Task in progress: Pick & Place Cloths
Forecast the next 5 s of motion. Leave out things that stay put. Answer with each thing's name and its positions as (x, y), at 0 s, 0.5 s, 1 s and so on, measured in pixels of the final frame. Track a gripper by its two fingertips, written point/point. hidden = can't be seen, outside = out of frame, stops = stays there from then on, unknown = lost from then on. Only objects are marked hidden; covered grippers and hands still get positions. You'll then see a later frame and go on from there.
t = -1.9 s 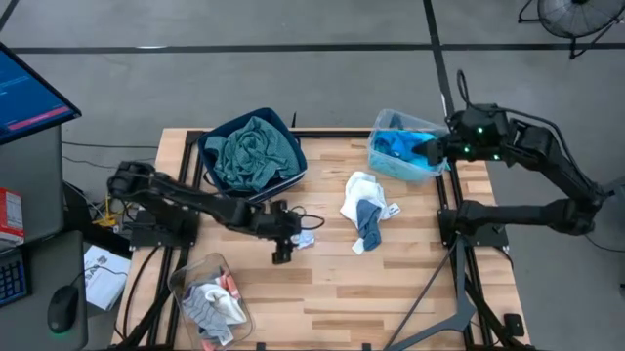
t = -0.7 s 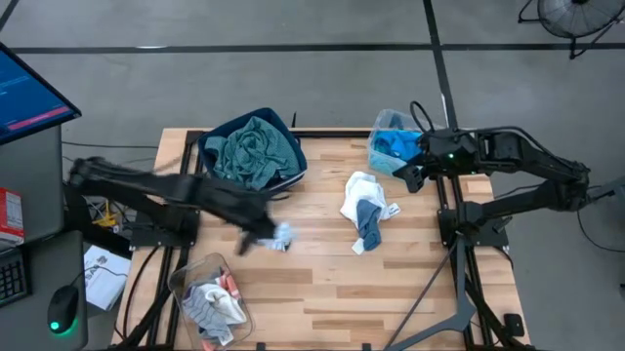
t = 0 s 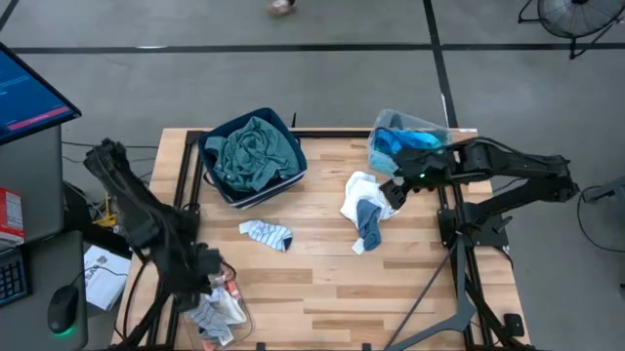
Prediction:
light blue striped sock: (213, 284) (206, 298) (204, 296) (204, 296) (204, 296) (204, 296) (204, 296) (204, 296) (204, 296) hidden hidden
striped sock with navy toe: (267, 234) (267, 234) (267, 234) (267, 234) (267, 234) (267, 234) (271, 233) (252, 256) (218, 300) (211, 321) (213, 323)
robot's left gripper: (211, 293)/(211, 293) (211, 296)/(211, 298) (208, 291)/(209, 310) (270, 209)/(280, 224) (280, 221)/(291, 237) (276, 229)/(288, 242) (287, 245)/(287, 245) (271, 253)/(271, 253) (212, 314)/(212, 314) (222, 321)/(222, 321) (222, 323)/(221, 332)
robot's right gripper: (379, 187)/(393, 174) (374, 193)/(387, 179) (374, 193)/(387, 178) (374, 193)/(387, 179) (374, 193)/(387, 179) (374, 195)/(387, 180) (374, 201)/(386, 186) (372, 201)/(384, 186) (369, 200)/(381, 185) stops

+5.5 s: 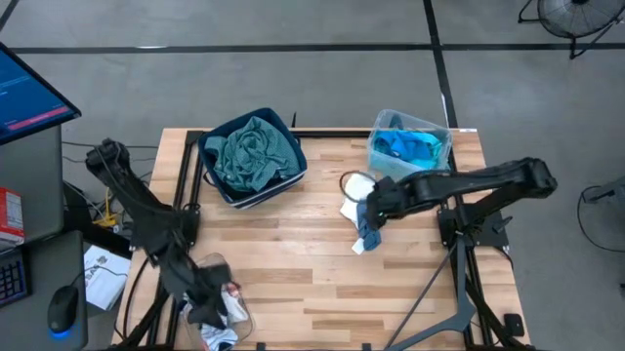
slate blue sock: (368, 225) (359, 230) (349, 236) (339, 242) (327, 251) (317, 254) (309, 253) (259, 275) (216, 298) (209, 299) (209, 298)
robot's left gripper: (225, 318)/(223, 333) (241, 271)/(235, 282) (249, 253)/(245, 266) (264, 213)/(261, 233) (310, 221)/(310, 242) (331, 239)/(328, 262) (332, 244)/(332, 244) (265, 273)/(265, 273) (220, 294)/(220, 294) (212, 300)/(212, 303) (210, 293)/(209, 313)
robot's right gripper: (373, 214)/(389, 204) (366, 241)/(380, 231) (360, 240)/(360, 239) (340, 233)/(340, 233) (326, 248)/(326, 248) (323, 249)/(324, 249) (323, 255)/(324, 252) (346, 250)/(345, 243) (346, 251)/(345, 244) (349, 236)/(351, 229) (364, 211)/(373, 200)

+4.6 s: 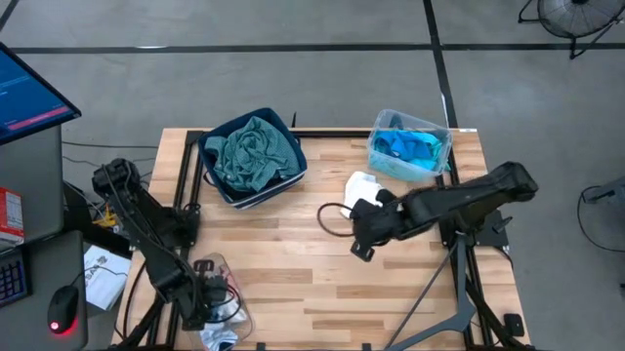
white cloth: (365, 199) (363, 200) (360, 200) (357, 201) (343, 184) (393, 113) (397, 125) (401, 136) (403, 143) stops
robot's left gripper: (209, 300)/(208, 306) (211, 290)/(212, 312) (222, 282)/(223, 303) (219, 281)/(219, 302) (215, 293)/(212, 314) (223, 288)/(221, 308) (231, 279)/(230, 299) (232, 277)/(232, 298) (235, 272)/(236, 293) (244, 257)/(248, 276) (245, 225)/(241, 243)
robot's right gripper: (355, 229)/(358, 222) (360, 210)/(371, 198) (375, 204)/(388, 194) (368, 215)/(376, 210) (350, 192)/(350, 192) (413, 108)/(413, 108) (435, 118)/(435, 118) (398, 135)/(398, 135) (400, 155)/(400, 155) (396, 139)/(404, 136) (412, 109)/(426, 103)

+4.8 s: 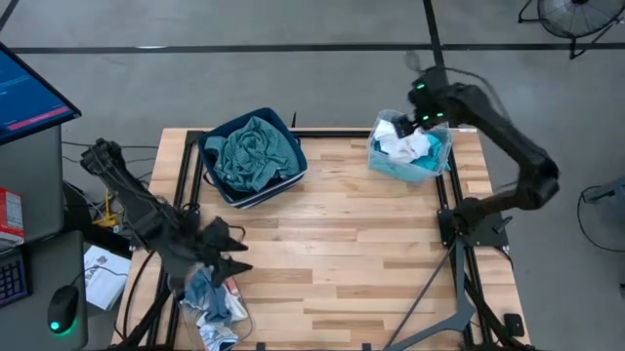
robot's left gripper: (248, 251)/(252, 268) (205, 185)/(202, 194) (215, 210)/(215, 210) (225, 237)/(225, 237) (228, 226)/(228, 226) (223, 236)/(223, 236) (232, 244)/(232, 244) (205, 283)/(205, 284) stops
robot's right gripper: (399, 128)/(415, 122) (462, 121)/(463, 120) (451, 176)/(451, 176) (439, 170)/(439, 170) (399, 187)/(399, 187) (397, 199)/(397, 199) (395, 205)/(395, 205) stops

